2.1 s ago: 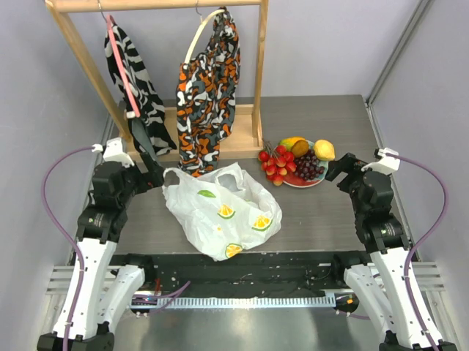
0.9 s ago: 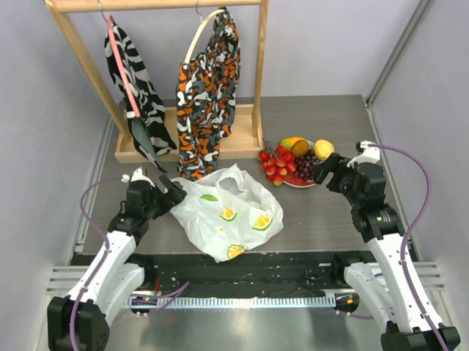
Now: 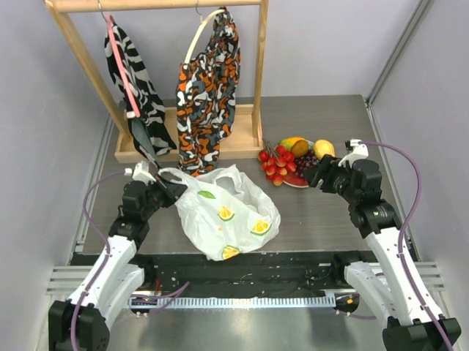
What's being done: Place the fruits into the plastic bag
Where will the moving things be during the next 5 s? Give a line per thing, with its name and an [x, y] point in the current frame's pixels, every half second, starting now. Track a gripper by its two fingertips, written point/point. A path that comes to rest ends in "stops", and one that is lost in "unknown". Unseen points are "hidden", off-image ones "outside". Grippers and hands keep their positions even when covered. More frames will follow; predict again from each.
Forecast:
white plastic bag with lemon print: [226, 211] [228, 208] [231, 217] [232, 219] [231, 219] [230, 219] [230, 218] [232, 210] [223, 198] [221, 201] [220, 207]
robot's left gripper: [184, 185]/[185, 185] [196, 177]/[196, 177] [203, 182]/[204, 183] [204, 183]/[204, 183] [204, 183]/[204, 183] [204, 183]/[204, 183] [204, 184]/[204, 184] [193, 177]/[200, 178] [152, 178]/[176, 171] [153, 178]/[173, 170] [176, 161]/[196, 153]
robot's right gripper: [304, 171]/[320, 174] [266, 175]/[280, 174] [250, 180]/[266, 176] [255, 181]/[273, 178] [250, 186]/[269, 182] [250, 196]/[270, 191] [251, 191]/[271, 185] [260, 171]/[261, 171] [257, 158]/[257, 158] [254, 169]/[254, 169] [255, 171]/[256, 171]

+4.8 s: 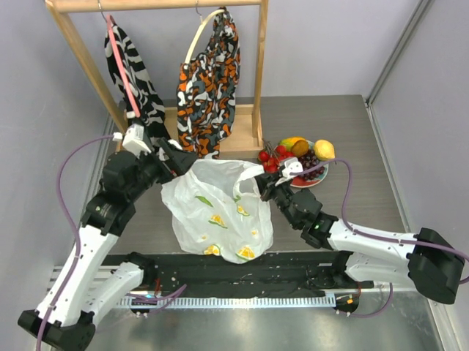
white plastic bag with lemon print: [219, 207] [221, 206] [220, 200] [219, 190] [221, 189] [222, 189] [221, 186] [220, 183] [217, 180] [211, 191] [221, 198]
robot's left gripper: [176, 163]/[195, 155] [179, 150]/[194, 143] [189, 140]/[190, 140] [175, 142]/[175, 142] [176, 178]/[177, 178] [177, 177]/[178, 177] [183, 181]/[184, 181] [186, 184]/[186, 184] [164, 163]/[165, 163] [159, 177]/[160, 177] [167, 186]/[167, 187]
robot's right gripper: [255, 171]/[255, 171] [256, 172]/[257, 172] [254, 170]/[255, 170] [264, 139]/[265, 139] [266, 154]/[269, 154] [267, 172]/[284, 167] [224, 178]/[241, 171] [215, 162]/[236, 159] [214, 127]/[214, 127] [252, 188]/[253, 188] [270, 208]/[270, 208]

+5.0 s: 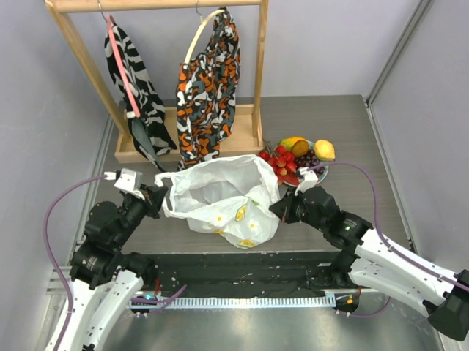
white plastic bag with lemon print: [222, 199] [221, 192] [213, 167] [212, 197] [216, 202] [218, 201] [212, 198] stops
robot's left gripper: [165, 186]/[166, 186] [160, 171]/[161, 171] [158, 136]/[158, 136] [162, 184]/[162, 184] [174, 193]/[174, 194] [170, 193]/[171, 193] [156, 191]/[157, 191] stops
robot's right gripper: [271, 207]/[271, 207] [270, 181]/[270, 181] [244, 134]/[244, 134] [249, 208]/[249, 208] [250, 215]/[261, 210] [260, 206]/[276, 195] [272, 181]/[295, 176] [301, 139]/[321, 147] [280, 147]/[297, 148] [262, 150]/[282, 145] [252, 151]/[270, 143]

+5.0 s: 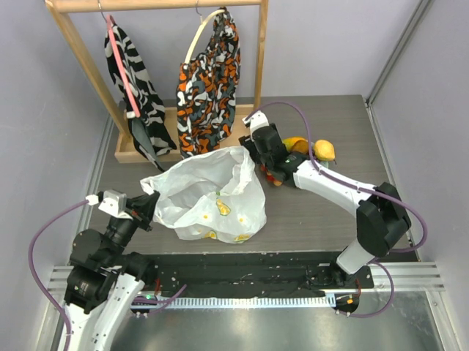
red lychee bunch: [276, 164] [276, 164] [276, 164] [276, 164] [277, 165] [278, 165] [279, 161] [277, 162] [280, 164] [299, 159] [271, 176]
robot's right gripper: [252, 150]/[270, 142] [258, 142]/[274, 133] [262, 142]/[272, 136] [263, 142]/[270, 138] [265, 144]/[267, 142] [268, 142]/[271, 140] [271, 137]/[275, 135] [270, 139]/[273, 138] [270, 141]/[274, 139] [302, 131]/[306, 130] [276, 138]/[280, 136]

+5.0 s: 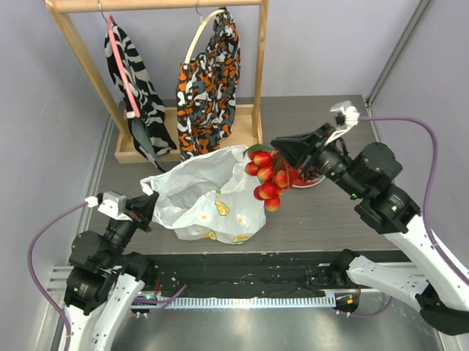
white plastic bag with lemon print: [210, 195] [210, 195] [210, 195] [210, 196] [208, 201] [216, 222] [216, 217] [214, 207] [212, 208] [209, 199] [210, 199]
red lychee bunch: [270, 176] [205, 203] [194, 183] [194, 174] [190, 185] [204, 204] [209, 201] [215, 195] [218, 200] hidden [222, 200]
robot's left gripper: [156, 192]/[157, 192] [157, 192]/[157, 192] [157, 192]/[158, 193] [158, 193]/[158, 193] [158, 193]/[159, 193] [158, 193]/[158, 193] [160, 187]/[161, 188] [162, 177]/[162, 177] [157, 171]/[158, 171] [151, 173]/[151, 173] [154, 173]/[155, 173]
robot's right gripper: [271, 140]/[274, 138] [194, 170]/[197, 167] [182, 151]/[185, 148] [182, 143]/[186, 140] [179, 165]/[182, 163] [194, 184]/[197, 181] [200, 185]/[203, 183] [212, 168]/[215, 166] [215, 180]/[219, 179] [225, 183]/[229, 182] [210, 182]/[232, 176]

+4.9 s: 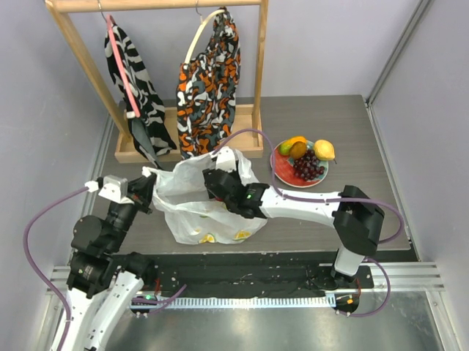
robot's right gripper: [213, 183]/[232, 177] [198, 177]/[221, 170] [180, 192]/[196, 180] [195, 167]/[213, 154] [258, 123]/[279, 121] [289, 125]/[308, 130] [299, 137]/[315, 143] [297, 145]/[312, 151] stops

